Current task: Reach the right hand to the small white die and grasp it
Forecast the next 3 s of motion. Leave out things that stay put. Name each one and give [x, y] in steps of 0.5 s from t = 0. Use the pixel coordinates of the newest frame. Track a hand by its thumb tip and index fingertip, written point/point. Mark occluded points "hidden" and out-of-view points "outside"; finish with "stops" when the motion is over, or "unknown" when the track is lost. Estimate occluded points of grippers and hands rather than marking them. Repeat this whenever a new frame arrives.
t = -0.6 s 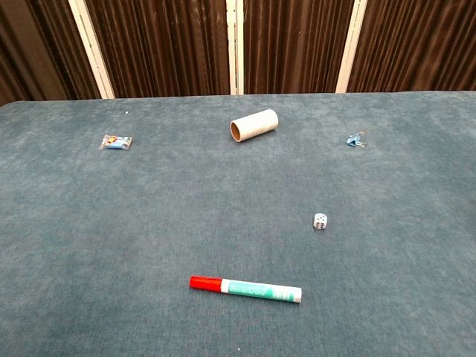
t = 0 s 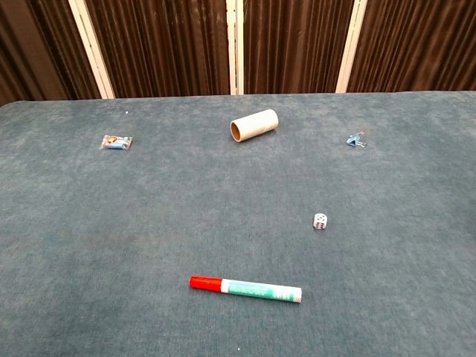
small white die: [320, 221] [320, 221] [320, 221] [320, 221] [320, 221] [320, 216] [320, 197]
right robot hand: outside [379, 201]/[367, 168] [347, 217]/[339, 185] [331, 225]/[326, 199] [325, 228]/[321, 209] [321, 221]/[319, 209] [321, 203]/[319, 190]

